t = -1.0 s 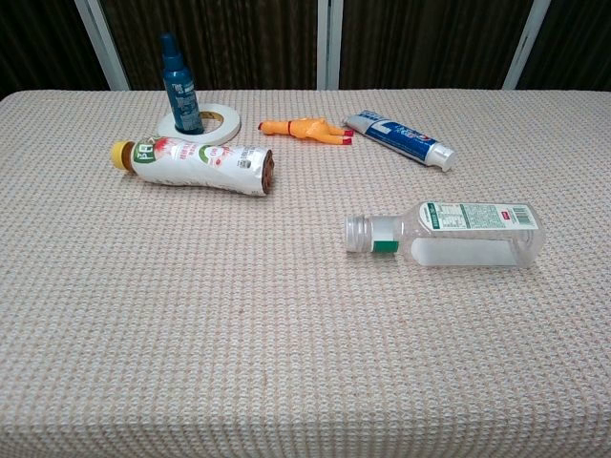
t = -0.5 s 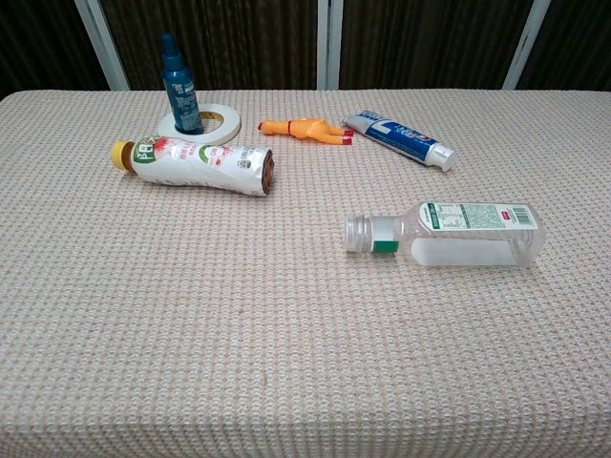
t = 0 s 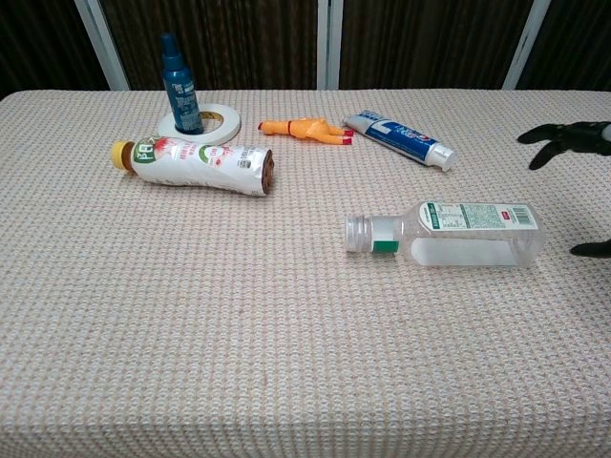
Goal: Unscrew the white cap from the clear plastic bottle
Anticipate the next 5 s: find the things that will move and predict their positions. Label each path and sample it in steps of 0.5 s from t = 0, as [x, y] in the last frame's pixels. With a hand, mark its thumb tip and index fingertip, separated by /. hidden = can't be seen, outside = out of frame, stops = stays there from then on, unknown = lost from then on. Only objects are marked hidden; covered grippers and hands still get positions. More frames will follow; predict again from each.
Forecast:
clear plastic bottle: [452, 235] [450, 233] [440, 212] [408, 166] [340, 132] [300, 134] [287, 133] [283, 136] [285, 130] [281, 137] [280, 138]
white bottle cap: [354, 234] [353, 236] [340, 207] [301, 134] [229, 74] [184, 75] [171, 74] [166, 78] [166, 69] [161, 77] [158, 78]
left robot hand: outside outside outside outside [79, 105]/[91, 0] [141, 99]/[152, 0] [152, 95]/[165, 0] [156, 93]/[171, 0] [154, 100]/[168, 0] [161, 94]/[174, 0] [157, 98]/[172, 0]
right robot hand: [571, 251]/[517, 140] [475, 260]/[442, 198] [461, 241]/[439, 184] [427, 198]/[419, 164] [364, 169]/[358, 141] [328, 173]/[323, 145] [317, 173]/[314, 145] [313, 177]/[310, 148] [316, 172]/[312, 143] [314, 179]/[309, 150] [313, 180]/[309, 151]

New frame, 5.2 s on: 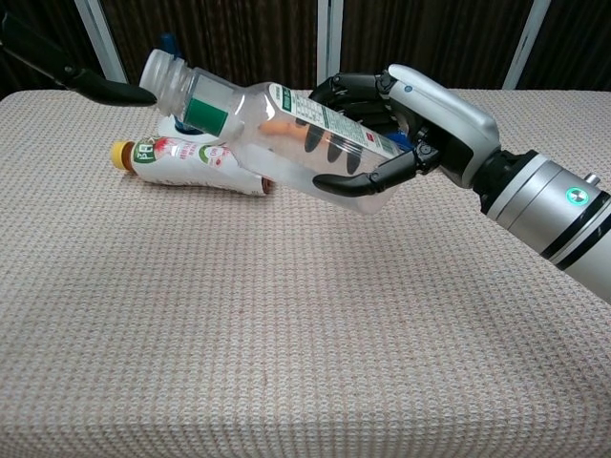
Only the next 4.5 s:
clear plastic bottle: [280, 138] [283, 138] [285, 130] [284, 126] [284, 127] [285, 128] [332, 140] [390, 156] [418, 186] [396, 216]
white bottle cap: [158, 78] [159, 77] [160, 65] [158, 59] [158, 60] [154, 59] [132, 96] [105, 144] [125, 236] [128, 238]
left robot hand: [156, 99]/[172, 0] [152, 105]/[177, 4] [146, 109]/[183, 13] [151, 94]/[187, 22] [154, 92]/[183, 34] [152, 91]/[179, 38] [129, 125]/[155, 79] [100, 168]/[127, 130] [103, 248]/[156, 185] [38, 161]/[84, 65]
right robot hand: [313, 180]/[308, 151] [316, 179]/[311, 150] [318, 173]/[313, 144] [318, 170]/[313, 141] [318, 171]/[312, 142] [319, 172]/[314, 142] [361, 179]/[354, 147] [413, 189]/[404, 154] [439, 217]/[423, 168] [438, 231]/[401, 136]

